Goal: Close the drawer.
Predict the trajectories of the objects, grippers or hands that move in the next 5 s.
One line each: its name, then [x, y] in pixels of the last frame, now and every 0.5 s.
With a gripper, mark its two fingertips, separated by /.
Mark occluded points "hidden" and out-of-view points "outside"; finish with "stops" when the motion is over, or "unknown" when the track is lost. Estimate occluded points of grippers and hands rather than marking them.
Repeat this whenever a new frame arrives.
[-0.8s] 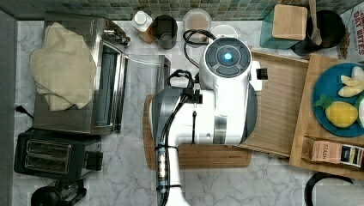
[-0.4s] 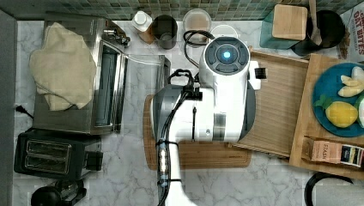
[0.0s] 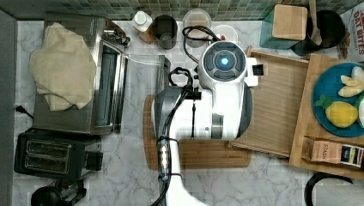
wooden drawer: [271, 103] [271, 103] [271, 103] [271, 103] [271, 103] [285, 105] [306, 109] [325, 113] [328, 113] stops
gripper: [217, 85]/[213, 82] [213, 82]/[209, 80] [215, 96]/[211, 94] [218, 96]/[214, 94] [225, 84]/[220, 83] [238, 84]/[234, 83] [259, 86]/[255, 85] [285, 90]/[280, 90] [289, 91]/[284, 90] stops

